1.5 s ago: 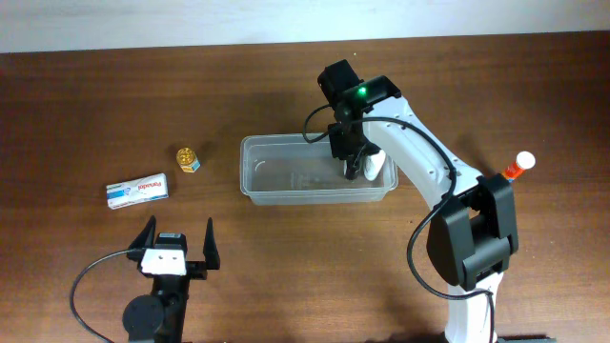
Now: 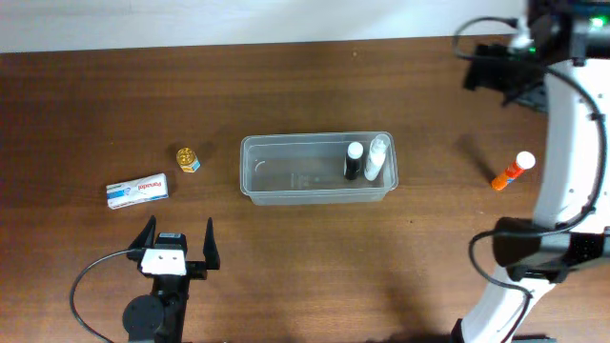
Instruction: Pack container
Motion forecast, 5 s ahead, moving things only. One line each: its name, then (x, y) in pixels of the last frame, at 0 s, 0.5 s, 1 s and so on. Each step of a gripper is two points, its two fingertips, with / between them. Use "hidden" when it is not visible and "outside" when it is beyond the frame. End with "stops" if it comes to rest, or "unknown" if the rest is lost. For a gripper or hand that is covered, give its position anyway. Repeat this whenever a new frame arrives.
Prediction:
orange tube with white cap: (513, 171) (513, 171) (513, 171) (513, 171) (512, 173) (510, 177) (494, 138) (444, 100) (370, 124) (365, 159) (367, 160)
robot's right gripper: (469, 87)/(518, 102) (530, 122)/(578, 149) (512, 139)/(551, 162) (505, 152)/(533, 168) (509, 162)/(522, 169) (513, 165)/(520, 169) (497, 128)/(504, 131) (438, 95)/(447, 95) (369, 120)/(380, 117) (363, 154)/(371, 152) (365, 152)/(374, 150)

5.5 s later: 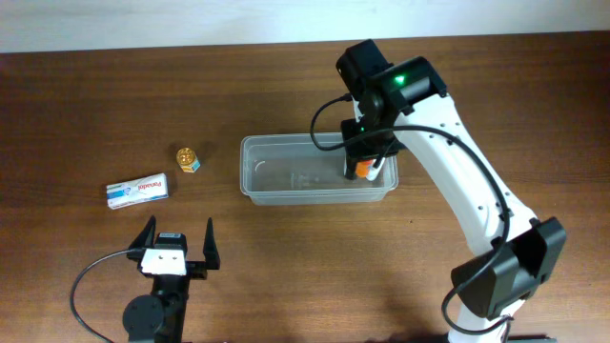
orange tube with white cap: (367, 162) (371, 171) (368, 172) (367, 173) stops
robot's right gripper: (361, 154)/(371, 152) (366, 162)/(376, 160) (363, 165)/(373, 164) (362, 165)/(372, 165) (362, 168)/(372, 168) (361, 172)/(371, 172) (360, 172)/(372, 172) (359, 172)/(374, 172) (357, 165)/(378, 167) (396, 117)/(451, 127) (546, 108)/(595, 145)

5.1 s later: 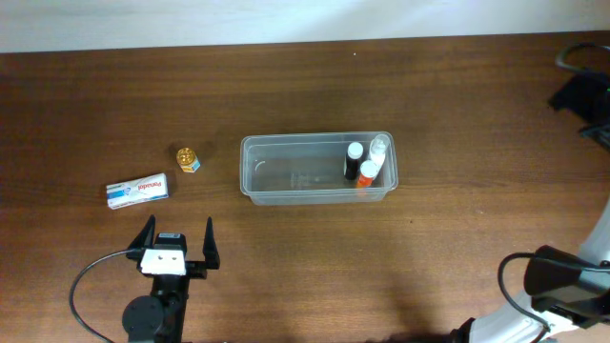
white Panadol box: (137, 191) (137, 191) (137, 191) (137, 191) (137, 191) (138, 190) (140, 186) (141, 182) (142, 164) (143, 146) (184, 114)
robot's left gripper: (155, 217)/(208, 219) (141, 189)/(200, 196) (157, 127)/(207, 128) (133, 181)/(167, 146) (131, 197)/(147, 157) (135, 203)/(151, 167) (138, 201)/(151, 172) (135, 198)/(159, 176) (143, 196)/(159, 185) (135, 164)/(150, 154) (184, 119)/(201, 116)
robot's right gripper: (561, 112)/(608, 151) (575, 116)/outside stops

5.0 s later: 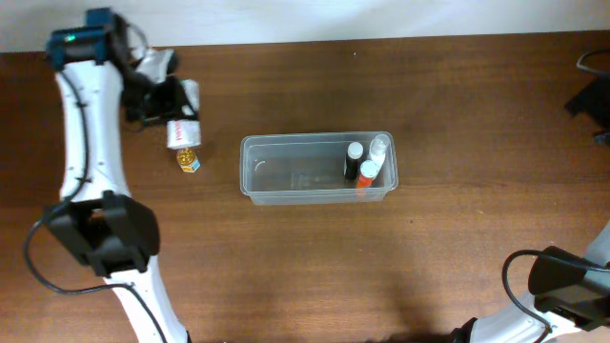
white Panadol box: (184, 114) (264, 128) (287, 148) (287, 161) (289, 169) (290, 171) (292, 172) (293, 174) (293, 180) stops
robot's left gripper: (184, 119)/(201, 116) (274, 129)/(285, 142) (286, 140)/(290, 155) (287, 155)/(290, 170) (290, 164)/(291, 178) (291, 169)/(292, 183) (293, 168)/(293, 182) (294, 169)/(294, 184) (294, 176)/(293, 190) stops

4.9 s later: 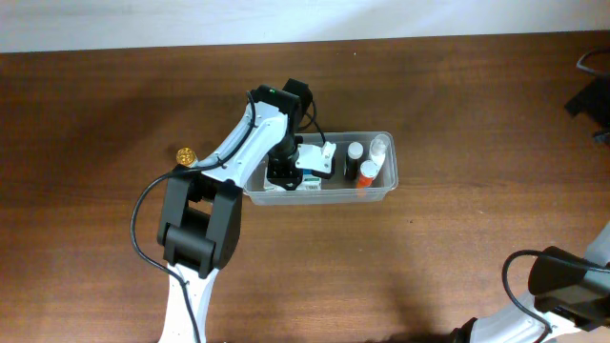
robot's left gripper: (295, 175)/(293, 188) (295, 180)/(294, 193) (296, 177)/(294, 196) (297, 173)/(293, 198) (299, 156)/(296, 182) (294, 101)/(302, 144) (91, 77)/(158, 80) (139, 116)/(185, 112) (156, 127)/(194, 132) (173, 146)/(206, 158) (179, 157)/(206, 169)

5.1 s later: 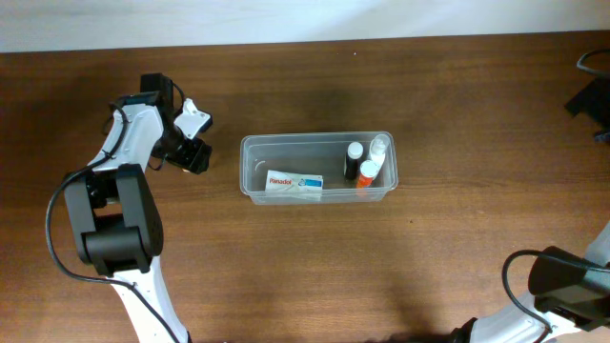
small jar with gold lid: (188, 160) (188, 160) (184, 167) (178, 162) (225, 133) (266, 138) (285, 148) (290, 154) (293, 152) (295, 157) (295, 162)
robot's left gripper: (179, 157)/(206, 168) (184, 165)/(199, 167) (178, 172)/(194, 174) (175, 165)/(191, 166) (223, 129)/(240, 135) (266, 138)/(281, 146) (280, 150)/(296, 157) (284, 154)/(300, 160) (286, 154)/(302, 159) (289, 160)/(304, 165) (287, 163)/(302, 168)

